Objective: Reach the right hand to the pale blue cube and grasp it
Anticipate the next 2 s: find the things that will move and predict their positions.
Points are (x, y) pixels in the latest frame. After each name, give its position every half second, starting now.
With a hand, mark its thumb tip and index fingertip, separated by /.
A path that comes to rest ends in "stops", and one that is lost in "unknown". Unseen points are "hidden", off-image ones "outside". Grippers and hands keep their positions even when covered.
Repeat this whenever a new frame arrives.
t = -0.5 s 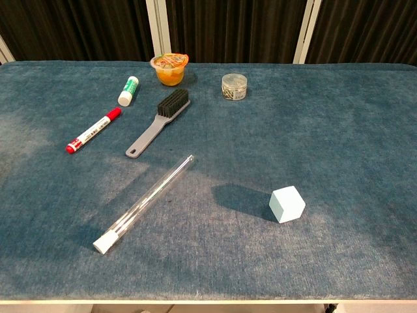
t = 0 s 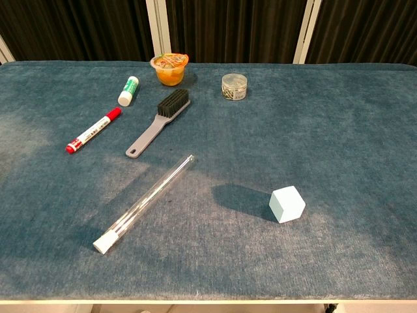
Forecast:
five-fingered robot hand: outside outside (354, 206)/(320, 155) (311, 215)/(281, 170) (295, 216)/(279, 186)

